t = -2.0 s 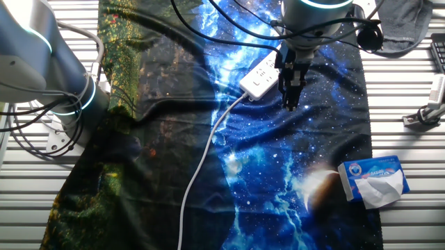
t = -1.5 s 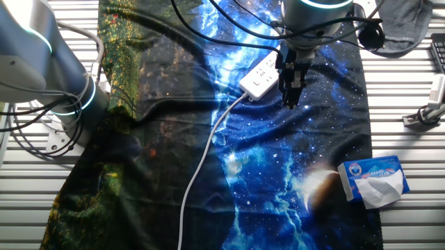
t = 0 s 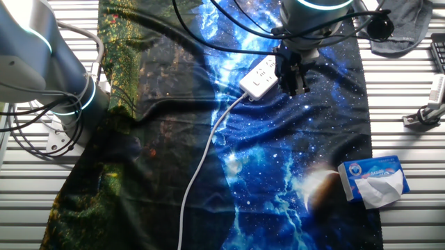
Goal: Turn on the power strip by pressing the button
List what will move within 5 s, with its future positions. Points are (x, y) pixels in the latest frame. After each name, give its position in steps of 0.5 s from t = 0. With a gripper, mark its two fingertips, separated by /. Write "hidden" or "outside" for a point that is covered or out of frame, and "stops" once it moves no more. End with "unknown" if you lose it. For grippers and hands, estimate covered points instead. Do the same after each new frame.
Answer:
gripper: (283, 91)/(283, 91) (283, 91)/(283, 91) (283, 88)/(283, 91) (282, 79)/(284, 99) (281, 76)/(283, 98) (281, 77)/(284, 99) (282, 79)/(284, 100) (281, 80)/(284, 100) (279, 79)/(285, 100) (274, 74)/(280, 95) (261, 71)/(268, 97)

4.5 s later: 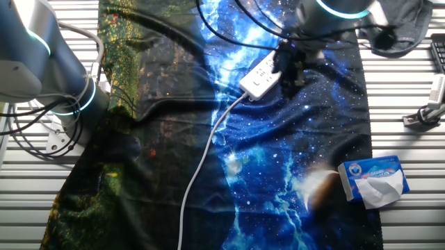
gripper: (274, 74)/(280, 95) (261, 71)/(268, 97) (259, 77)/(265, 103) (259, 76)/(265, 101) (260, 78)/(266, 103) (259, 80)/(265, 104) (258, 84)/(263, 102) stops

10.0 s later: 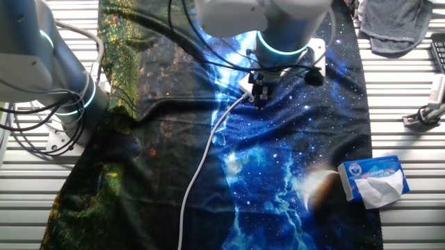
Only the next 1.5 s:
gripper: (258, 85)/(257, 104) (258, 84)/(258, 103) (261, 79)/(261, 97) (261, 87)/(261, 89)

